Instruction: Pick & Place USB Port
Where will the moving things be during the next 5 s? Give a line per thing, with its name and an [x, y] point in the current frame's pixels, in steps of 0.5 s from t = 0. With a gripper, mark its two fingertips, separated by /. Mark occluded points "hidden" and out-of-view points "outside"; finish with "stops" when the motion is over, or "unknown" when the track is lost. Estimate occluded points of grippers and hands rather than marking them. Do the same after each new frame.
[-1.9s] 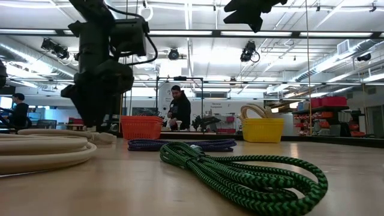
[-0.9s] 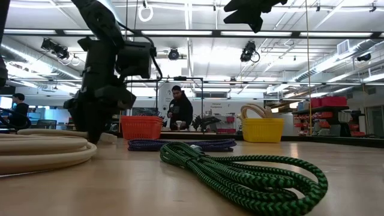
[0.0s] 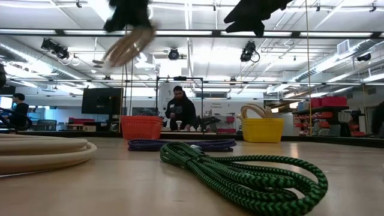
thin beige coiled cable: [128, 47] [155, 1] hidden [200, 0] [200, 0] [199, 0] [200, 0] [200, 1] [204, 3] [207, 5] [210, 8]
robot's left gripper: [151, 33]/[154, 30] outside outside outside outside outside outside outside outside outside outside
robot's right gripper: [225, 23]/[226, 32] outside/[215, 4] outside outside outside/[213, 2] outside outside outside outside outside outside

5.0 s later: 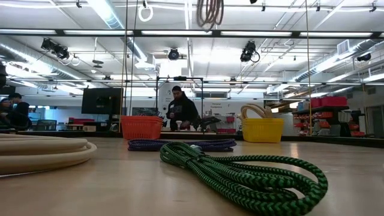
thin beige coiled cable: [210, 8] [228, 34] [242, 55] [253, 76] [258, 87] [262, 97] [262, 104] [259, 109] [257, 112] stops
robot's right gripper: outside [225, 20]/[225, 20] [241, 42]/[242, 43] [256, 66]/[257, 67] [264, 83]/[264, 83] [264, 86]/[265, 86] [258, 91]/[259, 91] [256, 97]/[256, 97] [255, 97]/[255, 97] [258, 105]/[262, 108] [255, 102]/[260, 106]

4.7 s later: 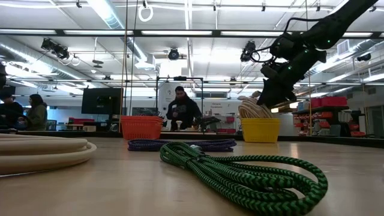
purple braided cable: [182, 145] [182, 145] [182, 145] [182, 145] [182, 145] [182, 145] [182, 145] [182, 145] [180, 144] [172, 115] hidden
robot's left gripper: outside outside outside outside outside [160, 52]/[164, 44] [149, 103]/[152, 98] [154, 124]/[158, 119] [148, 157]/[151, 155] [155, 125]/[155, 125] [176, 20]/[176, 20]
robot's right gripper: [258, 105]/[262, 108] [254, 100]/[259, 104] [259, 81]/[264, 87] [258, 32]/[260, 44] outside/[242, 6] outside outside outside outside outside outside

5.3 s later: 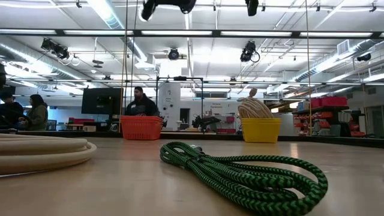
purple braided cable: hidden hidden hidden hidden hidden [172, 48] [157, 69] [156, 78] [151, 89] [149, 99] [151, 102]
robot's left gripper: [189, 5]/[190, 5] outside [211, 2]/[211, 1] [201, 13]/[205, 4] outside outside outside outside outside outside outside
robot's right gripper: outside outside outside outside [195, 15]/[196, 15] [169, 41]/[169, 41] [152, 60]/[153, 60] [158, 76]/[159, 77] [147, 82]/[148, 82] [150, 87]/[150, 87] [148, 87]/[151, 91]

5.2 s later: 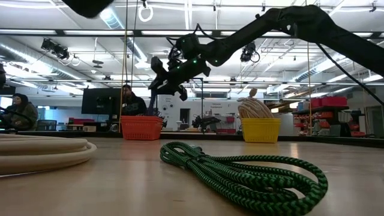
purple braided cable: [153, 101] [149, 100] [149, 101] [146, 116] [144, 123] stops
thick beige coiled cable: [36, 154] [36, 154] [36, 154] [36, 154] [36, 154] [36, 154] [36, 154] [36, 154] [36, 154] [36, 154] [52, 139]
robot's left gripper: outside outside outside outside outside [147, 20]/[151, 7] [118, 44]/[121, 37] [83, 114]/[84, 108] [35, 131]/[33, 117] [6, 162]/[2, 154] [50, 145]/[50, 144]
robot's right gripper: [148, 87]/[153, 92] [146, 81]/[150, 86] [145, 82]/[151, 89] [148, 86]/[154, 92] [143, 79]/[148, 87] [165, 35]/[168, 45] outside/[210, 12] outside outside/[217, 2] stops

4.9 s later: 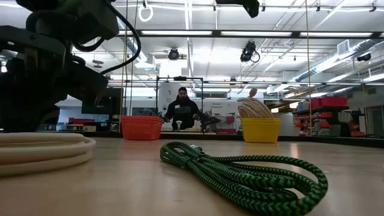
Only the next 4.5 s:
thick beige coiled cable: [35, 154] [119, 82] [174, 35] [183, 25] [188, 21] [190, 22] [194, 26] [215, 41] [253, 65] [269, 88]
robot's left gripper: [24, 155]/[23, 154] [124, 79]/[125, 78] [162, 29]/[162, 28] [166, 25]/[167, 25] [171, 18]/[172, 18] [171, 19]/[173, 17] [168, 21]/[173, 17] [165, 25]/[172, 20] stops
robot's right gripper: outside/[217, 2] outside/[220, 12] outside/[217, 12] [211, 6]/[214, 18] [199, 10]/[202, 21] [199, 19]/[200, 20] [202, 26]/[202, 27] [225, 45]/[226, 46] [268, 67]/[269, 67] [276, 86]/[277, 86]

